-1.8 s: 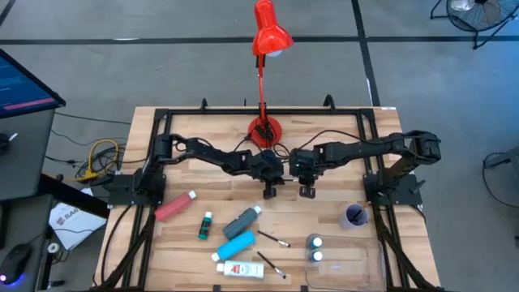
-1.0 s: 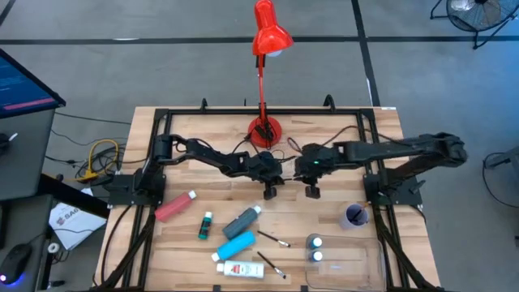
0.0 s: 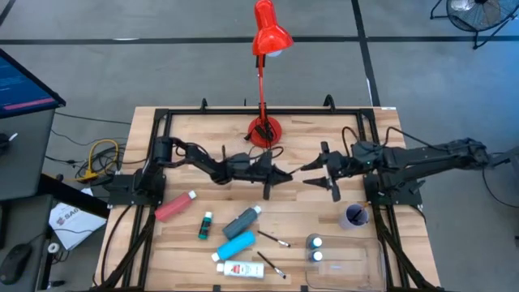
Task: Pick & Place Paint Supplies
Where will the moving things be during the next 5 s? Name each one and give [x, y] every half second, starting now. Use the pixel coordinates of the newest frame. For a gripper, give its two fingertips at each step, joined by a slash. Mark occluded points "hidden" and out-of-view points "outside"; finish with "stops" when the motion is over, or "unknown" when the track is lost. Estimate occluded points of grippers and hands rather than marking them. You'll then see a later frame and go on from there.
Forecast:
thin black paintbrush: [292, 172] [286, 177] [281, 182] [280, 184] [281, 183] [281, 183] [281, 183] [281, 184] [296, 188] [316, 194] [337, 202]
robot's left gripper: [292, 177]/[292, 177] [286, 181]/[286, 181] [282, 191]/[282, 191] [283, 189]/[283, 189] [284, 188]/[284, 188] [284, 188]/[284, 188] [284, 188]/[284, 188] [285, 180]/[285, 186] [276, 175]/[277, 188] stops
robot's right gripper: [303, 182]/[301, 171] [304, 187]/[300, 167] [288, 194]/[284, 174] [286, 201]/[281, 179] [279, 192]/[277, 172] [279, 188]/[278, 179] [278, 185]/[278, 183] [279, 181]/[279, 180] [293, 183]/[293, 183] [314, 194]/[314, 193] [338, 196]/[338, 195]

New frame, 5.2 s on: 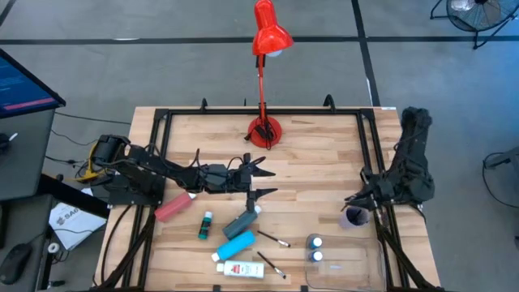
thin black paintbrush: [345, 205] [353, 214] stops
robot's right gripper: [346, 203]/[346, 202] [356, 210]/[355, 209] [352, 209]/[351, 208] [348, 213]/[348, 212] [349, 214]/[349, 212] [349, 215]/[348, 211] [350, 216]/[347, 208] [356, 225]/[350, 210] [359, 218]/[354, 202] [351, 221]/[346, 204] [340, 226]/[334, 209]

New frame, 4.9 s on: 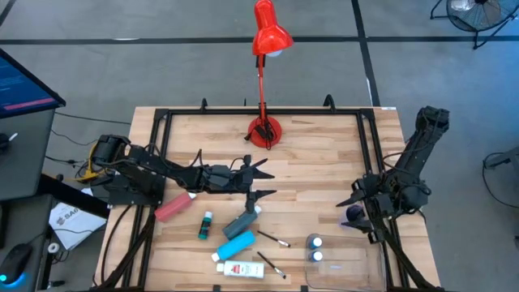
small green paint bottle: [205, 225] [205, 225] [205, 225] [205, 225] hidden [205, 225] hidden hidden hidden [225, 201] [243, 203]
robot's left gripper: [275, 178]/[276, 189] [274, 195]/[273, 206] [267, 210]/[265, 221] [235, 230]/[236, 236] [204, 239]/[209, 243] [200, 227]/[205, 231] [200, 231]/[205, 234] [202, 227]/[207, 231] [206, 223]/[209, 226] [224, 205]/[226, 207] [248, 205]/[250, 208]
robot's right gripper: [342, 224]/[337, 207] [329, 232]/[322, 216] [312, 241]/[306, 225] [308, 235]/[303, 219] [308, 234]/[303, 218] [308, 233]/[303, 218] [308, 233]/[303, 218] [308, 233]/[303, 218] [308, 233]/[303, 218] [308, 233]/[303, 218] [304, 233]/[299, 217]

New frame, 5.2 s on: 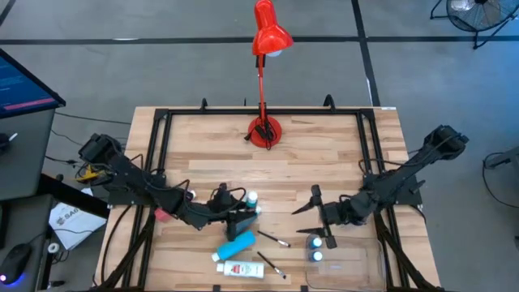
small green paint bottle: [251, 204] [263, 215] [269, 222] [269, 221] [269, 219] [269, 219] [268, 221] [268, 222] [268, 222] [268, 222] [284, 237]
robot's left gripper: [254, 205]/[255, 209] [269, 216]/[269, 220] [273, 222]/[274, 227] [273, 222]/[273, 226] [273, 218]/[274, 223] [272, 220]/[272, 224] [271, 222]/[272, 226] [271, 223]/[271, 227] [271, 223]/[271, 227] [270, 222]/[271, 230] [258, 216]/[260, 232]
robot's right gripper: [296, 231]/[292, 215] [285, 229]/[280, 213] [273, 232]/[269, 216] [273, 229]/[268, 213] [271, 224]/[267, 209] [266, 224]/[263, 211] [269, 229]/[266, 217] [268, 227]/[265, 215] [268, 227]/[266, 218] [268, 227]/[266, 219] [273, 234]/[271, 226]

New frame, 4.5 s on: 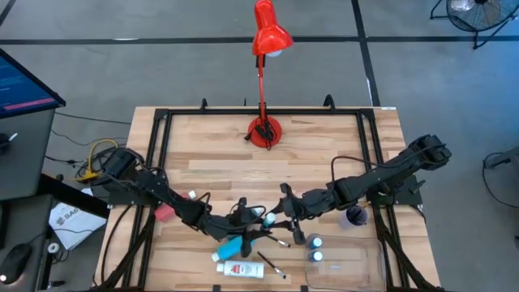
small green paint bottle: [268, 222] [284, 237] [300, 252] [315, 270] [319, 277] [319, 274] [319, 272] stops
robot's left gripper: [270, 222]/[271, 230] [258, 216]/[260, 232] [251, 206]/[256, 220] [252, 208]/[257, 222] [258, 220]/[262, 234] stops
robot's right gripper: [268, 227]/[266, 219] [273, 234]/[271, 226] [297, 255]/[294, 245] [319, 277]/[316, 266] [317, 284]/[315, 273] [322, 279]/[321, 269] [319, 274]/[319, 265] [318, 274]/[319, 264] [315, 274]/[315, 264] stops

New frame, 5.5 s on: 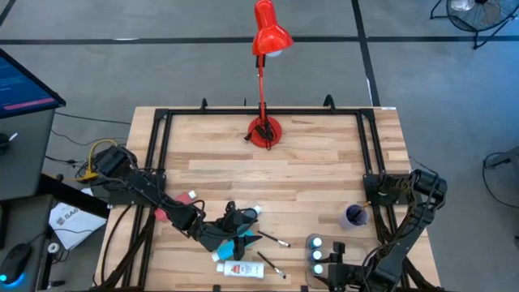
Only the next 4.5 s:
robot's left gripper: [258, 221]/[261, 235] [258, 221]/[261, 235] [258, 221]/[261, 235] [258, 221]/[261, 235] [258, 220]/[262, 234] [259, 218]/[263, 232] [258, 216]/[262, 230] [254, 222]/[257, 237] [241, 221]/[245, 234] [231, 217]/[235, 229]
robot's right gripper: [314, 276]/[315, 263] [314, 276]/[314, 260] [310, 289]/[308, 271] outside/[307, 282] outside/[310, 275] outside/[309, 282] [310, 271]/[304, 254] [301, 245]/[297, 230] [297, 238]/[292, 223] [291, 229]/[285, 214]

